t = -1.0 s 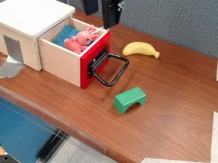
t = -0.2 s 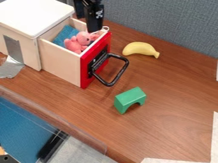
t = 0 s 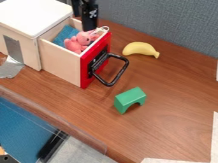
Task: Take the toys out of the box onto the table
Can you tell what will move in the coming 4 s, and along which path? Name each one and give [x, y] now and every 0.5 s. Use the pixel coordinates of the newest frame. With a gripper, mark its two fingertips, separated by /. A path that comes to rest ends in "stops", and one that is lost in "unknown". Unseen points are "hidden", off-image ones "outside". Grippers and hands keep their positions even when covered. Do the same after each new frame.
pink plush bunny: [80, 40] [80, 40] [80, 40] [80, 40] [80, 40] [81, 36] [98, 30] [128, 46] [158, 61]
robot gripper: [77, 16]/[90, 30] [75, 17]/[88, 31] [77, 22]/[89, 35] [75, 30]/[85, 42] [75, 35]/[83, 45] [77, 31]/[83, 39] [94, 25]/[100, 32] [124, 40]/[129, 48] [155, 55]/[159, 63]

